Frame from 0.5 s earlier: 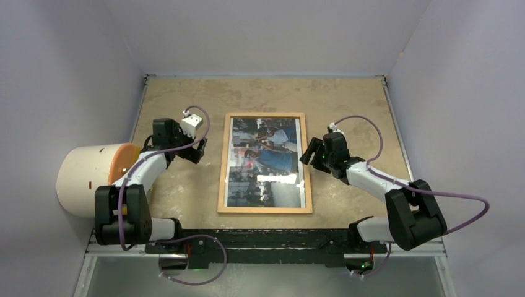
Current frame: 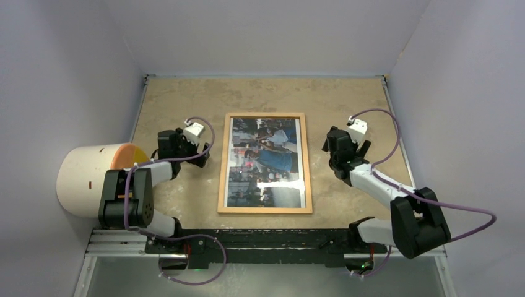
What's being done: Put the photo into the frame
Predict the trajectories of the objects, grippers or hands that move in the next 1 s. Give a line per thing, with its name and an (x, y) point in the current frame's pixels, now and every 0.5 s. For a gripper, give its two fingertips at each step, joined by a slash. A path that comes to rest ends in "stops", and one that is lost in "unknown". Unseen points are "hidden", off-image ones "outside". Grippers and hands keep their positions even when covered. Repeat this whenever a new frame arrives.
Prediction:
robot's left gripper: (190, 144)/(209, 154) (186, 131)/(208, 139) (184, 144)/(206, 151)
robot's right gripper: (334, 142)/(356, 151) (355, 144)/(376, 155) (347, 142)/(369, 151)

